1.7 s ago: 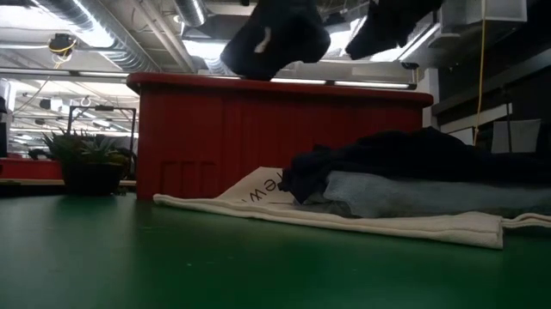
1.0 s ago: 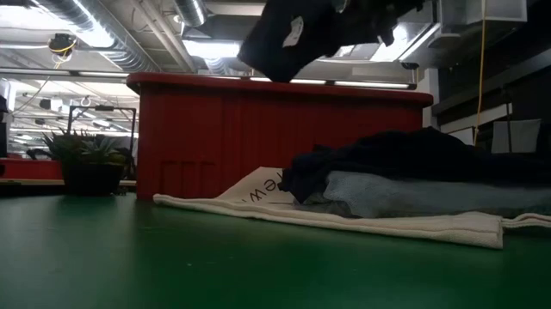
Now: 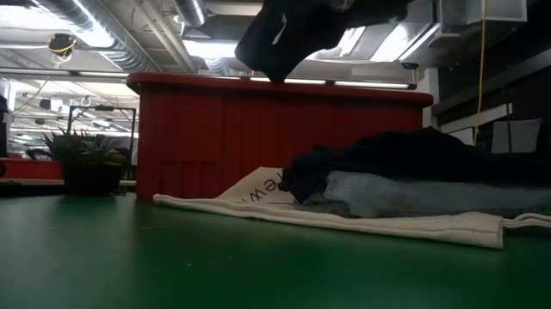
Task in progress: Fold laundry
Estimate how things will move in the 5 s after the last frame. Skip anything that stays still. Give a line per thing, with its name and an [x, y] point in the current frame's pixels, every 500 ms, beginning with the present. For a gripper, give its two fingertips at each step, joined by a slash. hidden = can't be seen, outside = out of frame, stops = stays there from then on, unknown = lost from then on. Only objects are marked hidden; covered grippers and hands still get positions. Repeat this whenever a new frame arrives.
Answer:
dark navy garment: [306, 22] [323, 29] [341, 35] [389, 78] [445, 131] [457, 160] [460, 166] [463, 174] stops
left gripper: outside outside outside outside [377, 36]/[394, 26] [377, 78]/[399, 62] [373, 102]/[398, 86] [376, 140]/[410, 123] [362, 114]/[382, 106] [351, 138]/[357, 135] [352, 147]/[358, 143]

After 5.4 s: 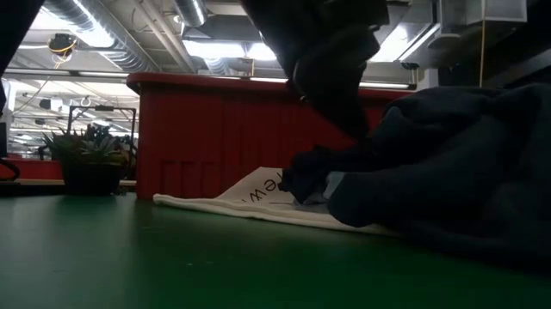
dark navy garment: [461, 175] [461, 175] [461, 175] [457, 158] [470, 144] [472, 138] [456, 134] [457, 160] [461, 174] stops
left gripper: [362, 142]/[368, 136] [375, 129]/[382, 124] [372, 124]/[380, 119] [357, 33]/[365, 29] outside outside outside [328, 66]/[335, 62] [320, 111]/[328, 107] [319, 125]/[326, 121] [322, 124]/[330, 120]

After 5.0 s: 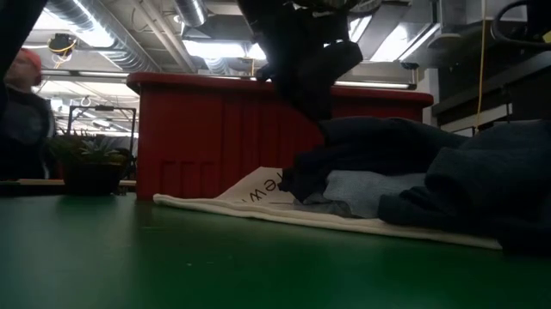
left gripper: [322, 124]/[330, 120] [321, 96]/[332, 83] [322, 98]/[335, 81] [323, 120]/[337, 102] [328, 137]/[343, 119] [343, 133]/[362, 120] [353, 130]/[370, 122] [342, 136]/[354, 131] [310, 151]/[319, 147] [299, 165]/[307, 160] [296, 127]/[309, 115]

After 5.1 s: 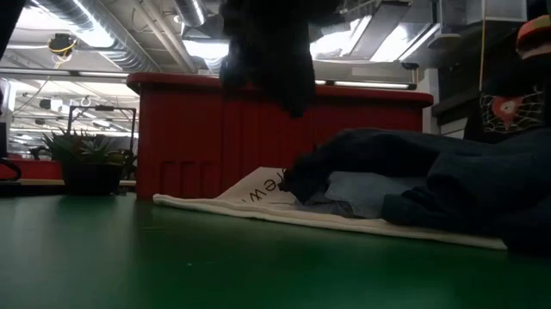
left gripper: [295, 117]/[310, 103] [317, 82]/[334, 59] [323, 74]/[340, 51] [323, 74]/[340, 52] [324, 75]/[341, 53] [324, 75]/[341, 53] [325, 73]/[342, 51] [343, 47]/[362, 15] [358, 137]/[390, 118] [379, 180]/[422, 176] [392, 223]/[422, 210]

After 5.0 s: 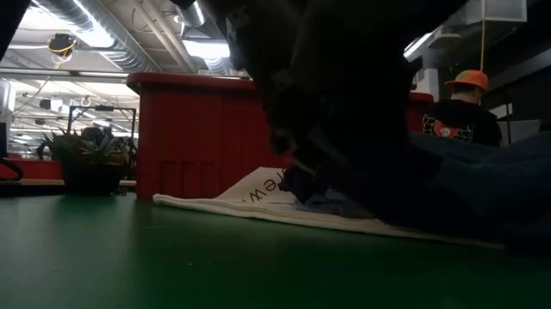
dark navy garment: [452, 185] [454, 193] [463, 207] [467, 213] [467, 213] [467, 213] [467, 213] [467, 213] [460, 210] [452, 207] [448, 206]
left gripper: [392, 223]/[422, 210] [392, 232]/[418, 220] [395, 242]/[445, 219] [448, 204]/[521, 159] [452, 199]/[522, 165] [448, 204]/[504, 192] [457, 204]/[501, 187] [468, 208]/[499, 192] [409, 210]/[428, 200] [348, 203]/[361, 195] [332, 188]/[345, 180]

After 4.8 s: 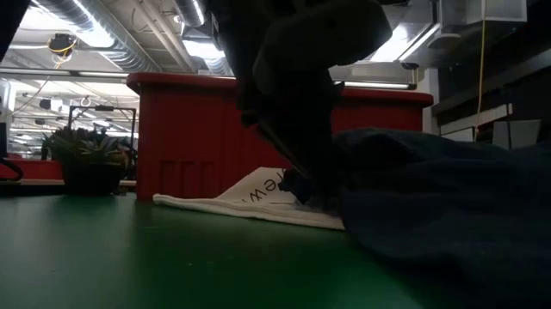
dark navy garment: [448, 206] [448, 206] [448, 206] [448, 206] [448, 206] [448, 206] [448, 206] [448, 190] [446, 132] [438, 142] [432, 148]
left gripper: [330, 196]/[341, 189] [337, 177]/[351, 167] [343, 159]/[362, 144] [426, 19]/[474, 15] [456, 41]/[517, 30] [486, 165]/[547, 129] [453, 264]/[508, 244] [433, 225]/[465, 212] [399, 49]/[422, 37] [350, 80]/[365, 73] [312, 107]/[322, 103]

